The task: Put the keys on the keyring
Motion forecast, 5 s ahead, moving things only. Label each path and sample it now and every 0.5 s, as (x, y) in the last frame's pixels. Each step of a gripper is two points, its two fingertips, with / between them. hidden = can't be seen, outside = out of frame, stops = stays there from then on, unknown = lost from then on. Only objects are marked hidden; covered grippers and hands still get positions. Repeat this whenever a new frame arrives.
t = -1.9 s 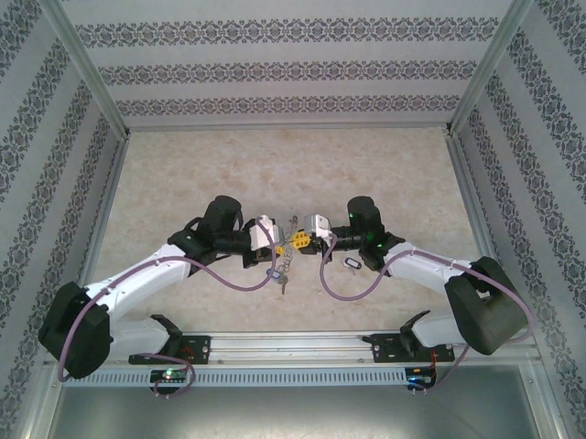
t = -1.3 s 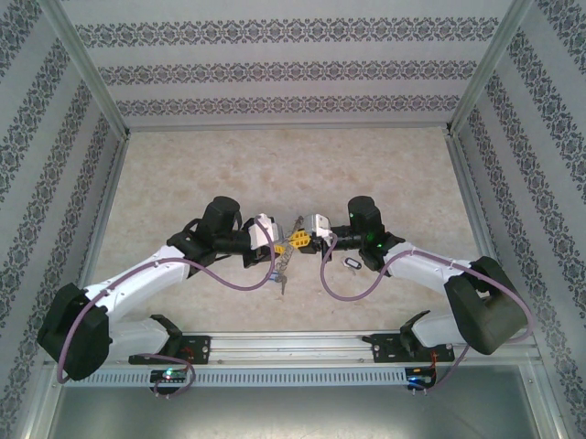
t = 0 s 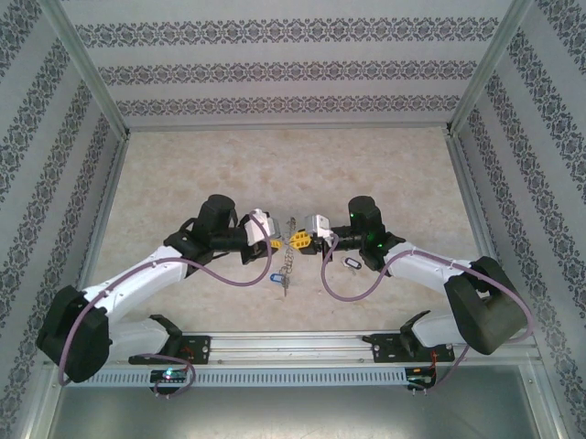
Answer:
large metal keyring holder: (290, 248) (290, 247) (290, 247) (290, 247) (290, 251) (289, 253) (283, 250) (277, 247) stops
key with blue tag: (280, 281) (286, 283) (286, 283) (285, 284) (291, 289) (280, 284) (274, 279) (270, 274) stops
robot's left gripper: (280, 237)/(282, 245) (284, 247)/(285, 254) (283, 237)/(285, 247) (286, 242)/(287, 248) (286, 246)/(286, 246) (283, 245)/(283, 246) (283, 248)/(283, 249) (246, 210)/(254, 215) (214, 215)/(226, 212) (213, 219)/(226, 214) (211, 219)/(225, 214)
robot's right gripper: (290, 244)/(290, 244) (291, 243)/(291, 243) (291, 244)/(291, 244) (291, 244)/(291, 244) (290, 245)/(290, 245) (291, 250)/(291, 246) (289, 251)/(289, 247) (287, 230)/(290, 223) (269, 219)/(274, 216) (266, 238)/(272, 234) (272, 222)/(278, 219)

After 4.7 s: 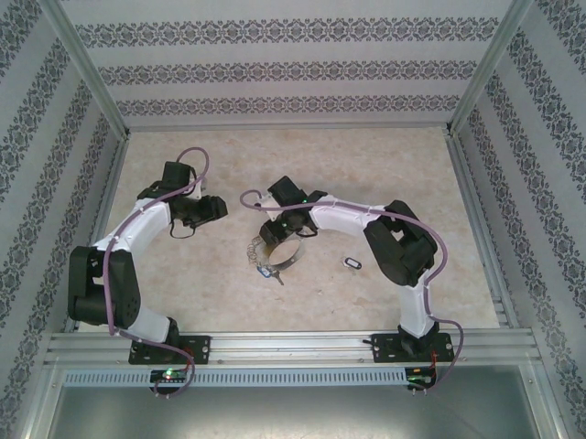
robot's left gripper: (210, 219)/(224, 213) (213, 220)/(227, 214) (214, 221)/(228, 214) (215, 222)/(229, 215) (215, 220)/(229, 214) (221, 227)/(233, 220) (222, 233)/(234, 224) (224, 235)/(234, 227) (231, 239)/(236, 234) (234, 240)/(239, 235) (242, 236)/(247, 231)
robot's right gripper: (266, 237)/(272, 233) (270, 225)/(277, 222) (270, 230)/(276, 228) (268, 231)/(272, 229) (268, 232)/(269, 231) (268, 233)/(271, 232) (263, 234)/(266, 233) (259, 238)/(261, 236) (255, 239)/(257, 236) stops

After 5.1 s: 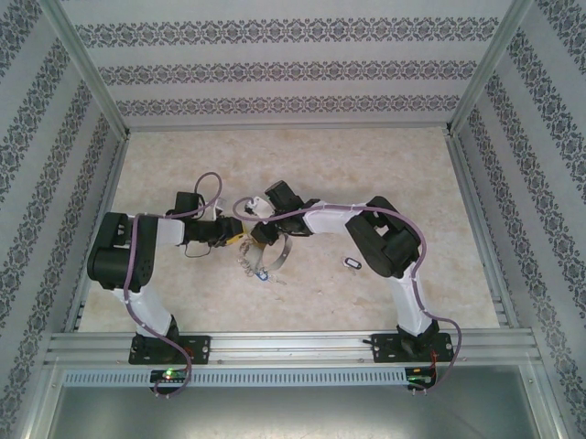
large metal keyring holder: (266, 251) (270, 251) (271, 250) (271, 249) (271, 249) (271, 249) (272, 249) (272, 249) (276, 244) (282, 238) (286, 234)
key with blue tag: (268, 277) (267, 277) (267, 277) (267, 277) (267, 277) (267, 277) (267, 277) (267, 277) (276, 273) (287, 268) (293, 263)
robot's left gripper: (242, 235)/(247, 232) (245, 234)/(249, 231) (257, 230)/(261, 228) (258, 230)/(262, 229) (258, 233)/(262, 232) (258, 234)/(262, 233) (256, 235)/(262, 234) (256, 238)/(259, 237) (261, 242)/(261, 242) (268, 234)/(268, 234) (277, 235)/(277, 235)
robot's right gripper: (254, 236)/(256, 233) (262, 234)/(265, 231) (271, 218)/(274, 215) (273, 216)/(277, 214) (275, 214)/(279, 212) (275, 215)/(278, 212) (275, 215)/(278, 213) (275, 215)/(278, 213) (275, 215)/(278, 213) (290, 223)/(292, 219) (281, 233)/(283, 224)

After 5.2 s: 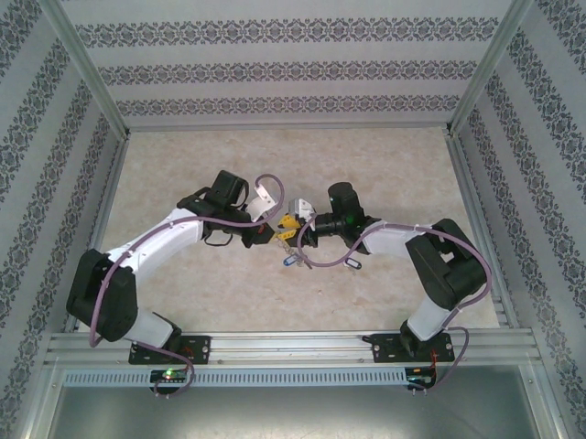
large metal keyring holder: (287, 234) (279, 238) (277, 242) (276, 242) (276, 242) (276, 241) (276, 241) (276, 240) stops
key with blue tag: (294, 262) (287, 267) (285, 268) (282, 271) (279, 274) (275, 274) (282, 273) (281, 273) (279, 271) stops
robot's left gripper: (276, 236)/(276, 236) (275, 238)/(275, 239) (269, 247)/(273, 262) (270, 234)/(272, 241) (272, 231)/(274, 237) (275, 235)/(276, 239) (276, 232)/(277, 237) (276, 229)/(277, 236) (276, 231)/(277, 236) stops

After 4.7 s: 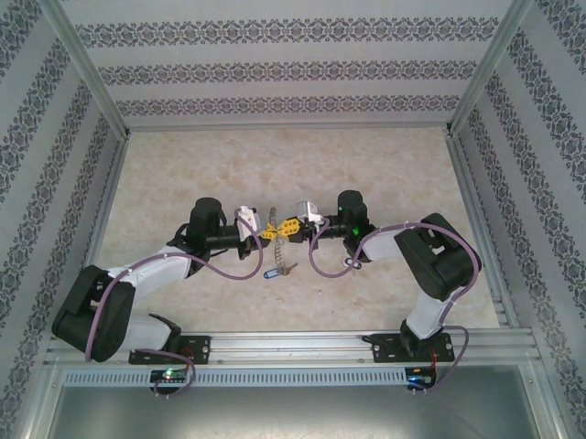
robot's right gripper: (278, 232)/(278, 232) (280, 235)/(281, 223) (314, 205)/(340, 197) (340, 259)/(355, 259) (340, 257)/(349, 257) (341, 257)/(349, 257) (343, 251)/(350, 254) (339, 254)/(348, 259) (340, 257)/(346, 261) (346, 256)/(348, 257) (342, 251)/(342, 251)

